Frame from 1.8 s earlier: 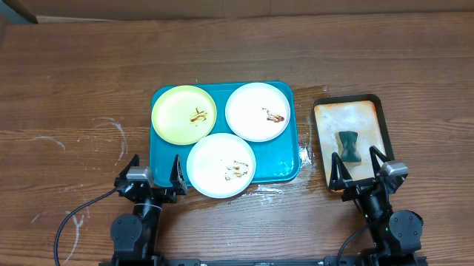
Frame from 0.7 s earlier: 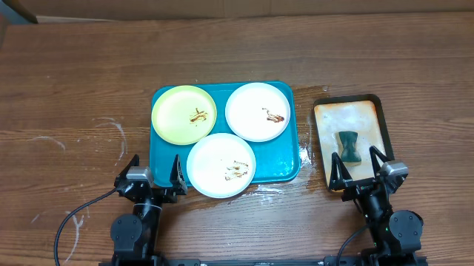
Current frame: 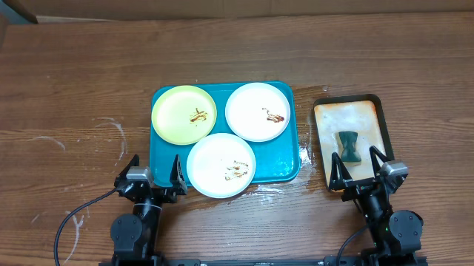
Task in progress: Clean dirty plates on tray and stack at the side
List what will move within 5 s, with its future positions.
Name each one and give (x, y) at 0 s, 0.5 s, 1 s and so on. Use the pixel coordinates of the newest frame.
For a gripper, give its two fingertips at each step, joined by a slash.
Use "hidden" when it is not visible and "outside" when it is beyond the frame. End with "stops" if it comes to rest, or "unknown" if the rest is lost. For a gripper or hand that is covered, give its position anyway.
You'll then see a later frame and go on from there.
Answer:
robot's right gripper: (334, 155)/(370, 149) (334, 155)/(370, 149) (334, 155)/(370, 149) (334, 155)/(370, 149) (334, 155)/(370, 149) (335, 154)/(371, 149) (342, 150)/(382, 144) (324, 113)/(362, 109) (327, 125)/(367, 127) (330, 115)/(371, 116) (328, 155)/(365, 161)

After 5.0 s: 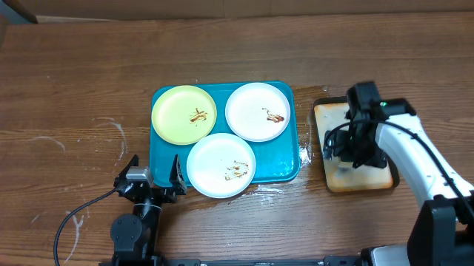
robot's right gripper: (328, 155)/(365, 161) (344, 146)/(377, 160) (324, 143)/(353, 148) (335, 150)/(367, 159) (327, 164)/(361, 174) (331, 157)/(363, 168) (333, 154)/(357, 161) (341, 157)/(349, 159) (331, 153)/(364, 163) (338, 133)/(371, 144) (334, 135)/(365, 145)

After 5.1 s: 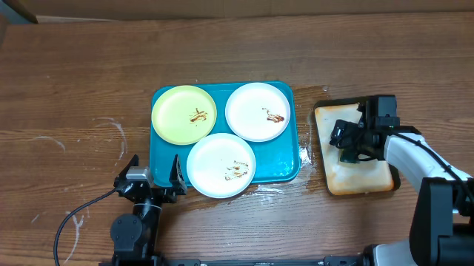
robot's right gripper: (334, 135)/(364, 143) (344, 138)/(351, 140) (338, 126)/(371, 136) (344, 137)/(369, 147) (325, 150)/(352, 157) (331, 149)/(355, 154) (331, 144)/(354, 149) (332, 148)/(356, 152) (338, 148)/(353, 151) (343, 152)/(345, 153) (348, 149)/(348, 149)

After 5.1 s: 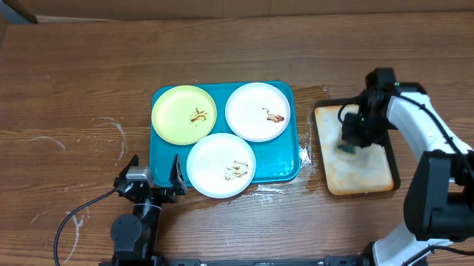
green and yellow sponge: (347, 140) (347, 144) (345, 151) stops
robot's left gripper: (138, 156)/(176, 156) (138, 156)/(176, 156) (140, 156)/(177, 156) (139, 143)/(180, 146) (199, 135)/(223, 135) (199, 100)/(235, 102) (214, 105)/(233, 106) (221, 102)/(242, 103) (224, 108)/(242, 108) (233, 112)/(234, 112) (233, 112)/(233, 112)
robot's right gripper: (350, 140)/(350, 141) (351, 143)/(351, 143) (347, 152)/(347, 152) stops

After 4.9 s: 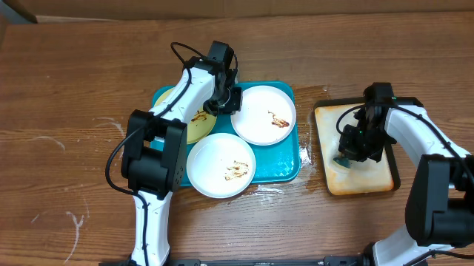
green and yellow sponge: (345, 154) (346, 148) (347, 146) (345, 117) (314, 115) (277, 121) (257, 125) (266, 129) (282, 127) (252, 106) (263, 108)
robot's left gripper: (234, 111)/(234, 111) (232, 113)/(232, 113) (232, 113)/(232, 113) (232, 113)/(232, 113) (232, 113)/(232, 113) (232, 113)/(232, 113) (232, 114)/(232, 114) (232, 115)/(232, 115) (232, 116)/(232, 116) (229, 118)/(230, 118) (225, 120)/(225, 120)
robot's right gripper: (346, 156)/(346, 156) (348, 149)/(348, 149) (350, 146)/(350, 146) (349, 114)/(349, 114) (308, 110)/(308, 110) (262, 127)/(262, 127) (252, 125)/(252, 125) (267, 134)/(267, 134) (287, 129)/(287, 129) (256, 110)/(256, 110) (246, 120)/(246, 120)

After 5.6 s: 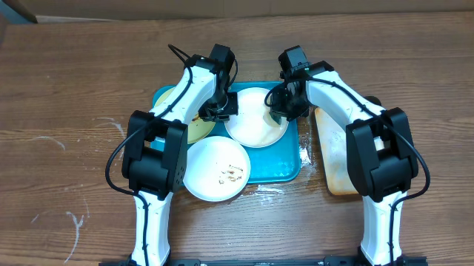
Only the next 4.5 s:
green and yellow sponge: (276, 112) (265, 112) (253, 112) (241, 112) (278, 112) (287, 102) (302, 93) (318, 86) (339, 86) (342, 86)
white plate with dark smear: (256, 117) (256, 117) (256, 117) (256, 117) (256, 117) (255, 117) (256, 100) (253, 86) (230, 98) (226, 90)
robot's left gripper: (225, 120)/(225, 120) (225, 120)/(225, 120) (225, 120)/(225, 120) (225, 120)/(225, 120) (224, 120)/(224, 120) (223, 121)/(224, 121) (223, 117)/(223, 117) (224, 81)/(224, 81) (200, 92)/(200, 92) (203, 79)/(203, 79)
robot's right gripper: (283, 115)/(283, 115) (261, 108)/(261, 108) (246, 108)/(246, 108) (247, 117)/(247, 117) (285, 116)/(285, 116) (293, 103)/(293, 103) (304, 85)/(304, 85) (327, 83)/(327, 83) (349, 86)/(349, 86) (347, 86)/(347, 86)

